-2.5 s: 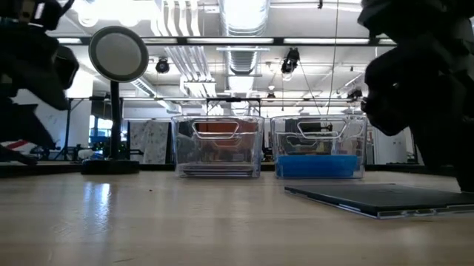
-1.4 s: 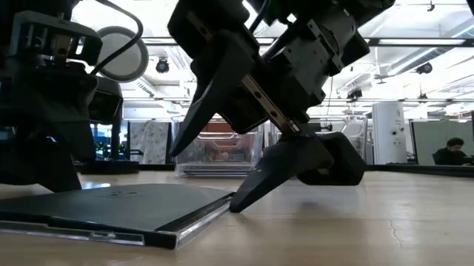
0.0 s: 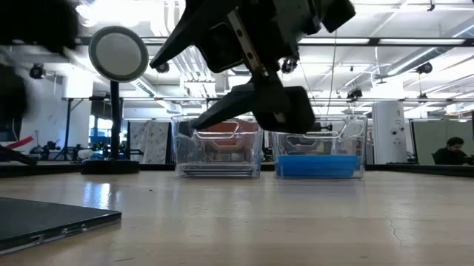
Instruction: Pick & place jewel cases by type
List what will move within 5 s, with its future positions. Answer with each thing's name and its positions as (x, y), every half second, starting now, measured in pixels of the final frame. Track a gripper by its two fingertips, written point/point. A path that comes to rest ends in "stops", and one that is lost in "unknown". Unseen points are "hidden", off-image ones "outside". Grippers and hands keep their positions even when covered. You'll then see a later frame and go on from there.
slim black and clear jewel case: (16, 220) (30, 215) (44, 209) (53, 202) (55, 192) (59, 192) (59, 189) (49, 165) (68, 166) (96, 194) (93, 194)
robot's left gripper: outside outside outside outside (22, 158)/(37, 148) (28, 191)/(48, 177) (18, 194)/(38, 173) (14, 198)/(30, 179) (5, 188)/(25, 160) outside/(13, 157) outside
robot's right gripper: (155, 70)/(192, 122) (92, 29)/(127, 101) outside/(44, 129) (26, 79)/(79, 151) (95, 96)/(122, 128) (115, 137)/(148, 167) (106, 166)/(142, 196) (93, 85)/(123, 124) (81, 49)/(106, 90) (109, 79)/(137, 113) (139, 160)/(172, 181)

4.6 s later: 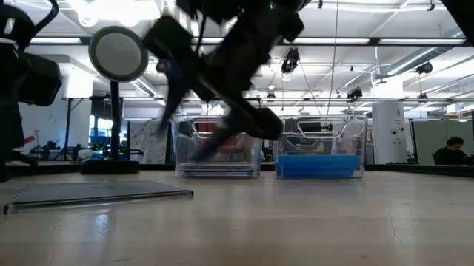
slim black and clear jewel case: (96, 194) (92, 194) (44, 168) (58, 180) (71, 191) (74, 194) (74, 194) (92, 193) (80, 143) (83, 134) (102, 129)
robot's left gripper: outside/(14, 151) outside outside outside outside outside outside (20, 228)/(31, 198) (10, 229)/(15, 201) (24, 224)/(30, 197) (22, 217)/(25, 188)
robot's right gripper: (154, 127)/(186, 151) (134, 165)/(167, 186) (104, 92)/(135, 128) (95, 102)/(130, 136) (151, 148)/(181, 160) (157, 171)/(186, 181) (133, 173)/(164, 188) (118, 165)/(152, 188) (91, 59)/(120, 101) (82, 78)/(110, 114) (107, 107)/(107, 108)

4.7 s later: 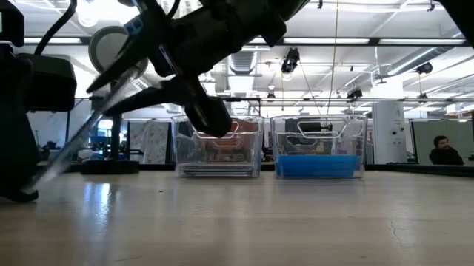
slim black and clear jewel case: (84, 130) (114, 129) (209, 83) (215, 140) (218, 163) stops
robot's left gripper: (33, 220)/(38, 193) outside outside (15, 144)/(20, 113) (19, 136)/(25, 103) (112, 3)/outside outside outside (117, 89)/(110, 67) (118, 76)/(108, 52) (118, 76)/(108, 52)
robot's right gripper: (90, 89)/(105, 107) (129, 110)/(129, 110) (211, 74)/(211, 74) (225, 128)/(230, 131) (271, 85)/(292, 88) outside outside outside (377, 23)/(362, 50) (385, 75)/(372, 93) (385, 48)/(372, 70)

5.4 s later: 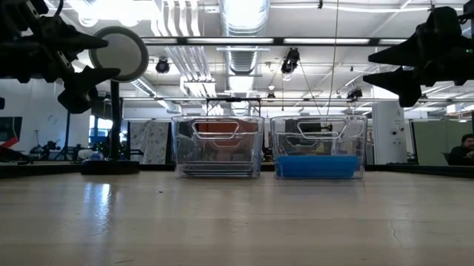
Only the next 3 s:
robot's left gripper: (118, 76)/(108, 53) (119, 85)/(110, 62) stops
robot's right gripper: (367, 63)/(364, 80) (367, 63)/(363, 80) (367, 63)/(363, 77) (391, 17)/(372, 35) stops

